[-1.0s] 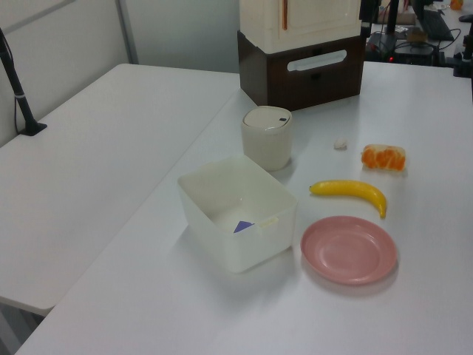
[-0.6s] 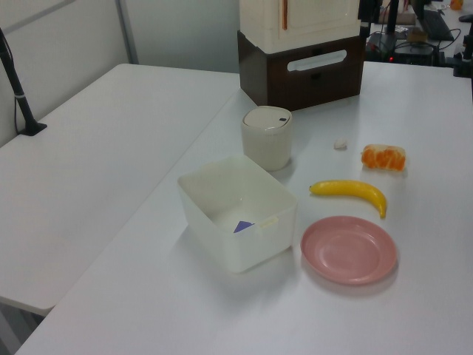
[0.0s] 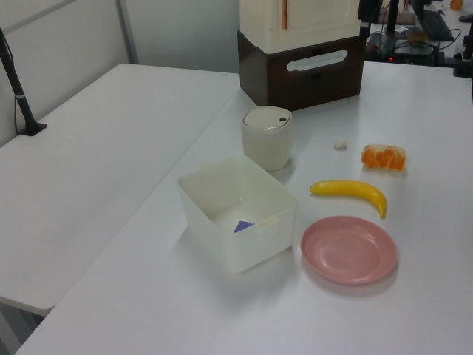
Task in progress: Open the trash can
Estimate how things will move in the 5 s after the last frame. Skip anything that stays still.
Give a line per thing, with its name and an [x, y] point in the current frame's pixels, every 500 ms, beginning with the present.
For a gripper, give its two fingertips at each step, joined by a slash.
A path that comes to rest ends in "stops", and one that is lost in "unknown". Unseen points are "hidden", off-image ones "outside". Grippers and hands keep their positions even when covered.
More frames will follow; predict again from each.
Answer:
gripper: [374, 23]/[364, 36] [373, 25]/[364, 38] [373, 24]/[364, 37] [373, 24]/[364, 37] [373, 24]/[364, 38] [372, 25]/[365, 39] [360, 51]/[358, 56] [314, 64]/[314, 64] [286, 97]/[286, 97] [281, 112]/[281, 112] [280, 119]/[280, 119]

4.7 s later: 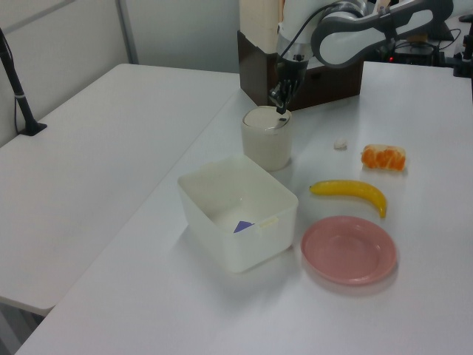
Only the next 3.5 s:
cream trash can lid: [267, 117] [267, 117] [257, 106] [251, 98] stops
gripper: [281, 112]/[280, 113] [279, 119]/[279, 119] [276, 108]/[276, 108] [305, 67]/[305, 67] [355, 46]/[354, 46] [371, 35]/[370, 36] [375, 27]/[367, 37] [375, 26]/[367, 36]

